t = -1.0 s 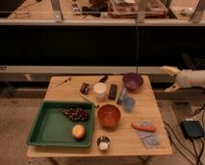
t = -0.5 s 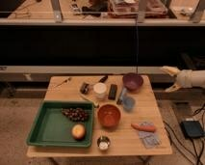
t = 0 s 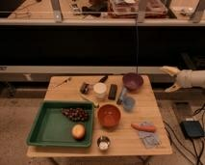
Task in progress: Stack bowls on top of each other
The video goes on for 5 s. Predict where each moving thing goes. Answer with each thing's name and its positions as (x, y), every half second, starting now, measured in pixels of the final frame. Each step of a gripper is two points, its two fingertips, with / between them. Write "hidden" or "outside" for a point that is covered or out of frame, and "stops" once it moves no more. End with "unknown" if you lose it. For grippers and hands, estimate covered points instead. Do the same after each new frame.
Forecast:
robot's right gripper: (165, 89)/(161, 70) (165, 89)/(161, 70) (165, 89)/(161, 70) (166, 83)/(157, 66) (162, 81)/(149, 66) (161, 85)/(148, 70) (157, 87)/(145, 73) (155, 91)/(142, 77) (151, 92)/(138, 79) (148, 93)/(135, 81) (143, 92)/(134, 83)

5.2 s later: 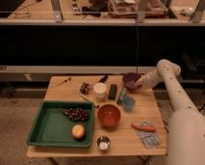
purple bowl: (133, 82) (129, 82) (133, 81) (134, 83) (130, 94) (125, 100) (119, 104) (112, 110) (109, 112) stops
robot's right gripper: (141, 91)/(134, 84) (139, 89)/(136, 86) (141, 82)/(141, 81) (146, 87)/(145, 87) (142, 101)/(141, 100) (141, 102)/(140, 101) (128, 107)/(127, 106) (122, 113)/(121, 113) (122, 111)/(121, 110) (126, 113)/(115, 110) (129, 114)/(113, 108)

